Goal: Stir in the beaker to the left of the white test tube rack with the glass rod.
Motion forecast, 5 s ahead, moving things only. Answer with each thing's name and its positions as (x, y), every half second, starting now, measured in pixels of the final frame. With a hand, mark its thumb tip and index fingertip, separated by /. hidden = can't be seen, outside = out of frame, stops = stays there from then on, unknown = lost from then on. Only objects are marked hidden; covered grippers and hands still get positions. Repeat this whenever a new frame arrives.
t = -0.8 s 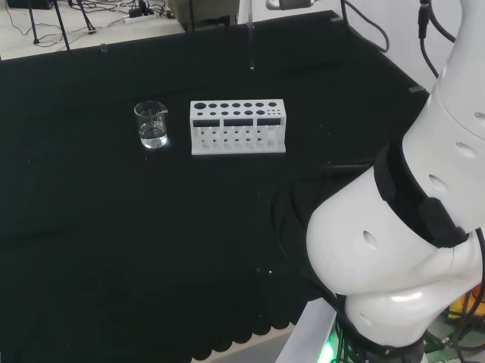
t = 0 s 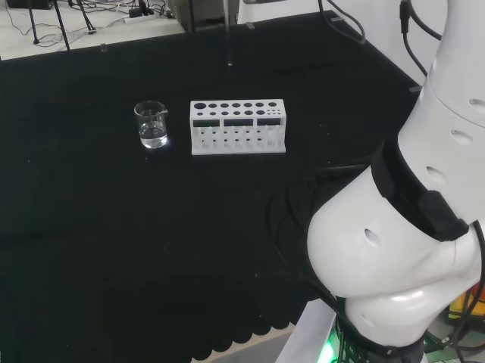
glass rod: (227, 17) (183, 24) (151, 30) (147, 40) (142, 47) (144, 56) (145, 73) (145, 87) (148, 86) (150, 84) (146, 82)
five-fingered robot hand: outside outside outside (141, 14)/(134, 15) (141, 16)/(135, 17) (143, 25)/(136, 27) (145, 41)/(137, 44) (145, 57)/(138, 59) (148, 56)/(140, 58) (150, 54)/(143, 57) (146, 52)/(139, 55)

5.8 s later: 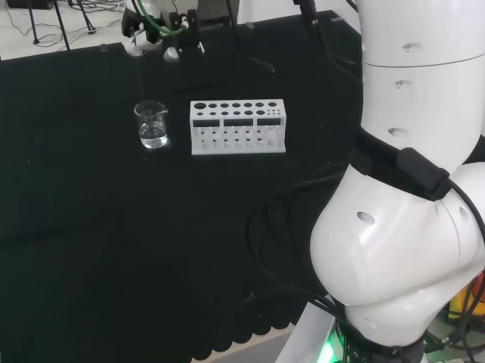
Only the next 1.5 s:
glass rod: (139, 79) (157, 85) (143, 92) (143, 82)
five-fingered robot hand: (140, 49)/(133, 51) (158, 55)/(151, 57) (143, 62)/(136, 64) (144, 52)/(137, 54)

